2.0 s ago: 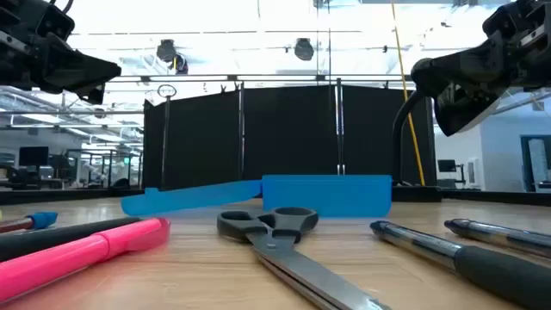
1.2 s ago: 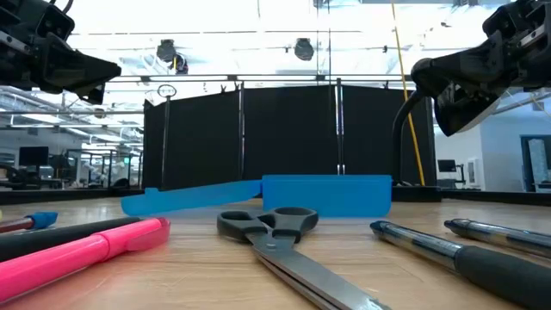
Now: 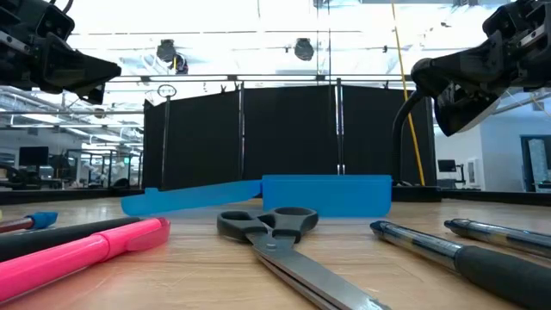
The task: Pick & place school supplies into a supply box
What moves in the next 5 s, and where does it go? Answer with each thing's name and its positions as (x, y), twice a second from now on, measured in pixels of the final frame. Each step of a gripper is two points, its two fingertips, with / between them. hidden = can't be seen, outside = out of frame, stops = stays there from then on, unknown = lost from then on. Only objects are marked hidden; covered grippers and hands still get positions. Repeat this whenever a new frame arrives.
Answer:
robot's left gripper: (119, 71)/(117, 69) (119, 71)/(117, 69) (121, 68)/(118, 66) (122, 40)/(119, 37) (143, 40)/(142, 36) (122, 63)/(123, 61) outside (2, 165)/(2, 165) outside outside/(5, 211) outside

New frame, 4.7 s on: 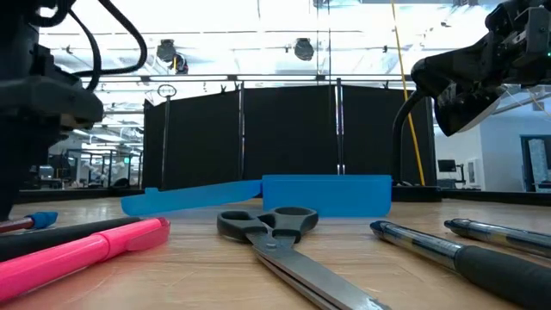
pink pencil: hidden hidden (15, 170) (133, 77) (263, 96) (300, 150) (293, 170) (283, 179) hidden hidden hidden
robot's left gripper: outside outside (27, 191)/(30, 191) (175, 89)/(177, 88) (285, 100)/(287, 99) (310, 155)/(312, 154) (292, 169)/(294, 168) (291, 172)/(293, 170) (293, 192)/(296, 190) (291, 194)/(303, 187) (298, 183)/(318, 171)

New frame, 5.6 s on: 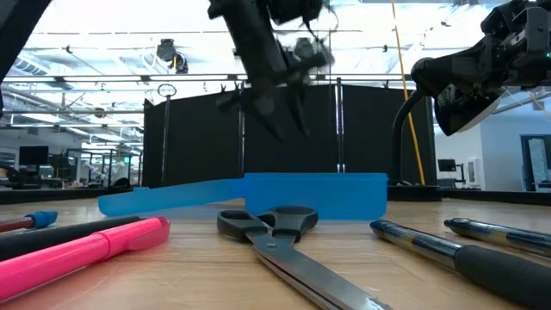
red pencil with blue eraser: (19, 224) (19, 224) (19, 224) (19, 224) (19, 224) (19, 224) (19, 224) (19, 224) (19, 224) (19, 224) (23, 207)
robot's left gripper: (288, 139)/(307, 131) (201, 4)/outside (166, 60)/(166, 60) (153, 129)/(153, 129) (56, 141)/(56, 141) outside (31, 149)/(78, 146) (20, 185)/(73, 185) (4, 244)/(60, 241) (22, 245)/(37, 245) (34, 243)/(41, 243)

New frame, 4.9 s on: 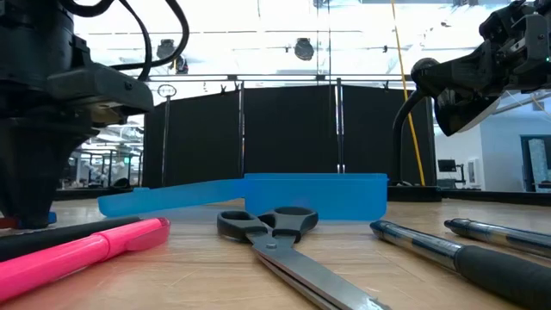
red pencil with blue eraser: (17, 222) (47, 146) (207, 41) (290, 105) (295, 157) (289, 171) hidden hidden hidden hidden hidden
robot's left gripper: (35, 244)/(41, 244) (109, 151)/(113, 149) (253, 67)/(256, 65) (304, 114)/(307, 112) (305, 150)/(308, 148) (302, 168)/(304, 166) (299, 190)/(302, 189) (297, 198)/(300, 197) (302, 193)/(318, 187) (307, 83)/(310, 78) (235, 33)/(235, 33)

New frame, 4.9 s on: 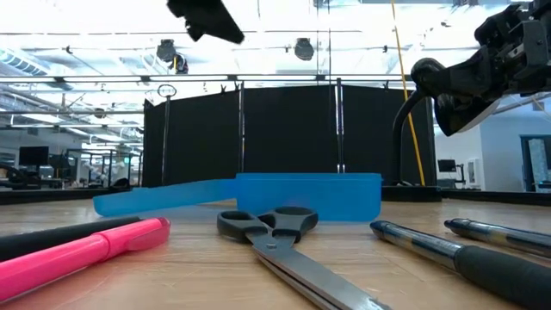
robot's left gripper: (246, 40)/(246, 40) (186, 51)/(185, 51) (173, 89)/(173, 89) (163, 133)/(163, 132) (160, 136)/(160, 136) (161, 137)/(160, 135) (161, 137)/(160, 135) (161, 137)/(160, 135) (161, 137)/(160, 135) (167, 115)/(167, 112) (178, 41)/(176, 38)
robot's right gripper: (428, 95)/(428, 95) (428, 91)/(428, 91) (428, 89)/(428, 89) (427, 86)/(427, 86) (427, 79)/(427, 79) (427, 70)/(427, 70) (427, 70)/(427, 70) (427, 70)/(427, 70) (427, 72)/(427, 72) (427, 80)/(427, 80) (427, 81)/(427, 81)

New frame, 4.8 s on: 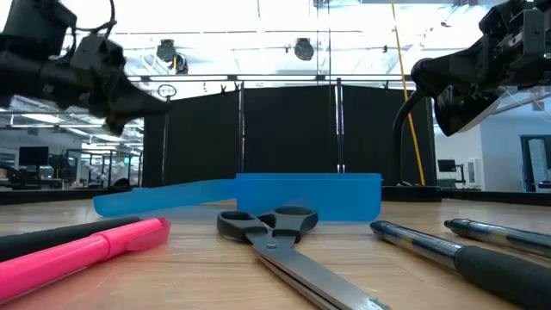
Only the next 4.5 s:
robot's left gripper: (171, 105)/(171, 102) (156, 27)/(156, 27) (140, 58)/(139, 57) (141, 45)/(141, 45) (142, 37)/(141, 37) (142, 39)/(141, 39) stops
robot's right gripper: (427, 81)/(427, 81) (427, 81)/(427, 81) (419, 44)/(419, 44) outside outside outside outside outside outside outside

